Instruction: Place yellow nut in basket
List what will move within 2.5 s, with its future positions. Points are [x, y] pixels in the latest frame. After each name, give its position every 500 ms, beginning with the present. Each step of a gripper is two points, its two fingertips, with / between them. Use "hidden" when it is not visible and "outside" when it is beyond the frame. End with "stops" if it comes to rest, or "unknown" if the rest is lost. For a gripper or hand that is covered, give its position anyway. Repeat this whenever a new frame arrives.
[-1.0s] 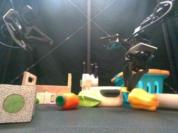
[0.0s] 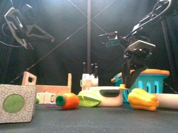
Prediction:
yellow nut: [123, 87] [118, 63] [126, 61] hidden hidden hidden
left gripper: [33, 49]/[53, 40] [33, 49]/[53, 41] [34, 39]/[53, 28] [28, 44]/[47, 35] [28, 45]/[47, 35] [28, 46]/[46, 36]
right gripper: [124, 87]/[128, 88] [118, 62]/[121, 63] [126, 59]/[128, 61] [132, 76]/[134, 77] [135, 81]/[138, 82] [134, 81]/[139, 82]

